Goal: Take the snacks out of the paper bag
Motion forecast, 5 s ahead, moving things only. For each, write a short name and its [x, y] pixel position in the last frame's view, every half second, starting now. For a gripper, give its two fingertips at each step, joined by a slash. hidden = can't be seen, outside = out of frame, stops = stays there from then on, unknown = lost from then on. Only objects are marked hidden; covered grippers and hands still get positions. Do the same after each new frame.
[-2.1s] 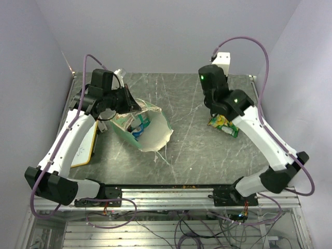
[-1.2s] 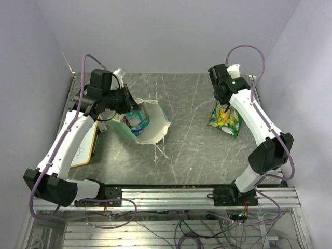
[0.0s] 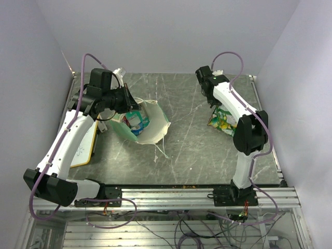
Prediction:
green patterned paper bag: [140, 122] [141, 122] [141, 124] [142, 125] [143, 128] [143, 132] [140, 136] [143, 140] [147, 139] [147, 137] [145, 135]
small blue snack packet: [137, 130] [137, 130] [137, 130] [138, 131] [137, 133] [135, 140] [133, 144] hidden hidden hidden hidden
teal snack packet: [136, 120] [136, 120] [138, 121] [139, 122] [140, 125] [140, 128] hidden hidden hidden hidden hidden
robot's left gripper: [141, 108]/[141, 108] [140, 110]/[140, 110] [140, 110]/[140, 110] [141, 112]/[141, 112] [148, 127]/[148, 127] [139, 133]/[139, 133] [140, 144]/[140, 144] [158, 160]/[158, 160] [164, 132]/[164, 132] [159, 132]/[159, 132] [158, 132]/[158, 132]
robot's right gripper: [220, 104]/[221, 104] [216, 112]/[217, 112] [212, 110]/[218, 111] [210, 102]/[228, 104] [194, 125]/[208, 122] [153, 157]/[158, 140] [155, 156]/[158, 145] [173, 156]/[177, 147] [163, 161]/[165, 150] [151, 152]/[153, 141] [143, 149]/[142, 138]

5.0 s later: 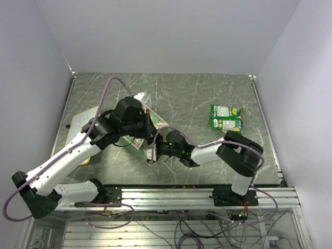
small blue snack packet: hidden hidden hidden [145, 147] [167, 141] [203, 117] [222, 110] [222, 117] [220, 116] [220, 117] hidden
robot's left gripper: [158, 133]/[158, 133] [156, 133]/[156, 133] [154, 134]/[154, 134] [146, 127]/[146, 127] [148, 123]/[148, 123] stops
robot's right gripper: [144, 148]/[143, 137] [136, 144]/[135, 133] [137, 140]/[137, 139] [145, 143]/[145, 142] [164, 146]/[164, 145] [210, 109]/[211, 109] [225, 104]/[226, 104] [226, 112]/[226, 113] [225, 110]/[226, 111] [222, 98]/[234, 103] [179, 123]/[189, 116]

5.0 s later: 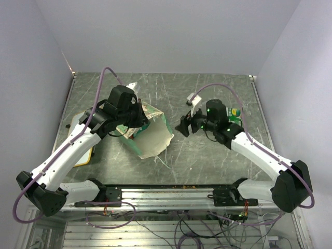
green patterned paper bag: [146, 130] [144, 133] [143, 135] [141, 137] [140, 136] [137, 137] [133, 139] [133, 140] [133, 140] [134, 140] [136, 141]
robot's left gripper: [149, 122]/[149, 122] [149, 127]/[149, 127] [147, 128]/[147, 128] [149, 128]/[149, 128] [153, 127]/[153, 127] [149, 128]/[149, 128] [150, 127]/[150, 127] [150, 130]/[150, 130] [148, 129]/[148, 129] [142, 129]/[142, 129] [140, 128]/[140, 128]
robot's right gripper: [175, 127]/[184, 118] [162, 151]/[163, 135] [155, 159]/[153, 148] [143, 152]/[143, 142] [135, 138]/[139, 131] [134, 135]/[141, 124] [126, 135]/[135, 122] [120, 145]/[127, 129] [120, 132]/[123, 127] [130, 134]/[131, 133] [135, 139]/[136, 138]

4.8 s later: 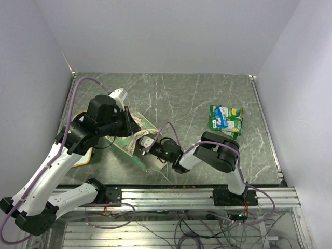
green patterned paper bag: [136, 141] [136, 142] [136, 141] [138, 141] [140, 142] [141, 142] [141, 142] [142, 147] [141, 149] [139, 150] [137, 150]
teal snack packet: hidden [145, 148] [151, 147] [170, 146] [201, 153] [215, 155] [203, 155] stops
robot's left gripper: [141, 128]/[141, 128] [140, 126]/[140, 126] [138, 121]/[138, 121] [140, 120]/[140, 120] [139, 121]/[139, 121] [138, 122]/[138, 122] [141, 121]/[141, 121] [134, 137]/[134, 137] [132, 142]/[132, 142] [132, 143]/[132, 143] [130, 146]/[130, 146]
robot's right gripper: [134, 138]/[135, 138] [138, 141]/[139, 140] [151, 143]/[151, 142] [175, 136]/[175, 135] [203, 136]/[204, 136] [218, 142]/[219, 142] [180, 130]/[196, 129] [172, 139]/[183, 128] [164, 154]/[166, 141] [143, 164]/[144, 156] [127, 159]/[130, 153]

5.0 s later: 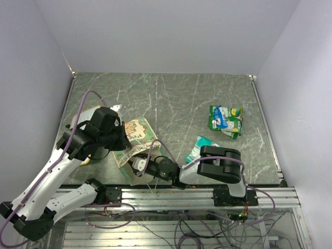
green patterned paper bag: [137, 150] [135, 150] [132, 148] [131, 146] [131, 144] [129, 141] [133, 136] [136, 136] [136, 138] [135, 138] [137, 136]
robot's left gripper: [131, 145]/[131, 145] [133, 142]/[133, 142] [136, 139]/[136, 139] [137, 137]/[137, 137] [142, 135]/[142, 135] [144, 136]/[144, 136] [142, 135]/[142, 135] [137, 134]/[137, 134] [139, 137]/[139, 137] [141, 138]/[141, 138] [134, 136]/[134, 136]
robot's right gripper: [126, 159]/[128, 153] [122, 160]/[126, 148] [120, 159]/[124, 144] [125, 158]/[125, 144] [120, 152]/[119, 136] [117, 150]/[115, 137] [120, 140]/[120, 139] [134, 140]/[134, 140] [131, 149]/[131, 135] [117, 148]/[118, 130] [126, 134]/[129, 125]

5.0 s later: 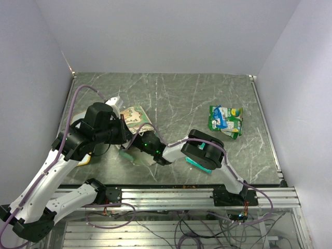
purple snack packet: hidden hidden hidden hidden [139, 140] [141, 148] [140, 148] [141, 148] [145, 154] [160, 149] [169, 145]
robot's left gripper: [134, 136]/[134, 136] [134, 136]/[134, 136] [135, 137]/[135, 137] [135, 136]/[135, 136] [134, 135]/[134, 135] [136, 133]/[136, 133] [138, 132]/[138, 132] [139, 131]/[139, 131] [138, 129]/[138, 129] [138, 126]/[138, 126] [133, 125]/[133, 125]
robot's right gripper: [123, 134]/[126, 124] [128, 138]/[134, 122] [129, 139]/[132, 124] [132, 136]/[132, 135] [139, 142]/[139, 141] [146, 157]/[145, 149] [144, 160]/[142, 149] [140, 149]/[140, 148] [146, 153]/[146, 152] [155, 153]/[156, 152] [190, 136]/[191, 136]

